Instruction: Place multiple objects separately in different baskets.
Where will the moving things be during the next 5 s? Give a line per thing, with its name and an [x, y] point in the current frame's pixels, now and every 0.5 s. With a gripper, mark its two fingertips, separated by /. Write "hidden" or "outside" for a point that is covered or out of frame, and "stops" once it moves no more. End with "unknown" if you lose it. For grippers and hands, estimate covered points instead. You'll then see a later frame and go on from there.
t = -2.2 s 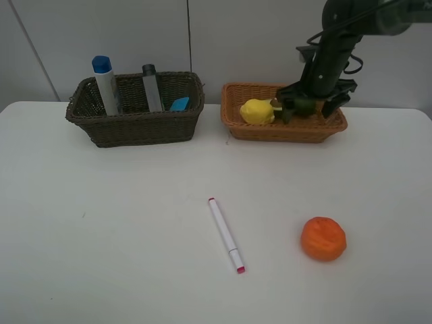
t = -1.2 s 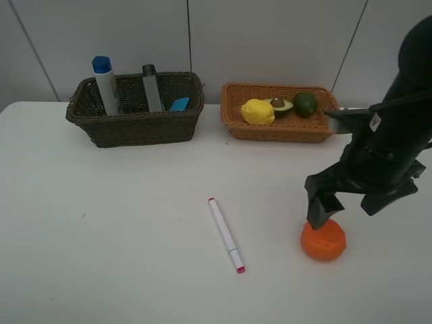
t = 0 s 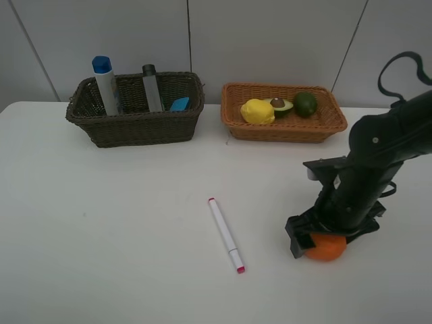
orange fruit: [323, 238] [326, 238] [323, 172] [311, 110] [302, 117] stops
white marker with pink ends: [226, 235] [226, 235] [226, 235] [226, 235] [226, 235] [226, 235] [226, 235] [226, 235] [226, 235] [227, 234] [205, 160]
black robot gripper: [298, 257]/[348, 243] [304, 259]/[349, 243] [302, 190]/[342, 176] [295, 119]/[333, 112] [282, 129]/[324, 122] [244, 176]/[289, 161] [207, 223]/[253, 200] [195, 242]/[238, 216] [201, 240]/[236, 216] [211, 235]/[231, 221] [197, 159]/[207, 154]

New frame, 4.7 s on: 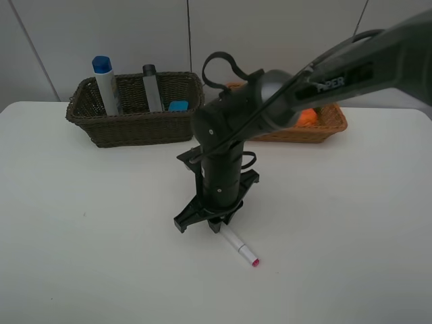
white marker with pink ends: [227, 233] [188, 103] [173, 44] [168, 76] [166, 90] stops
black robot gripper: [216, 232]/[227, 225] [182, 102]/[191, 99] [169, 46]/[178, 45] outside outside outside outside outside outside outside outside

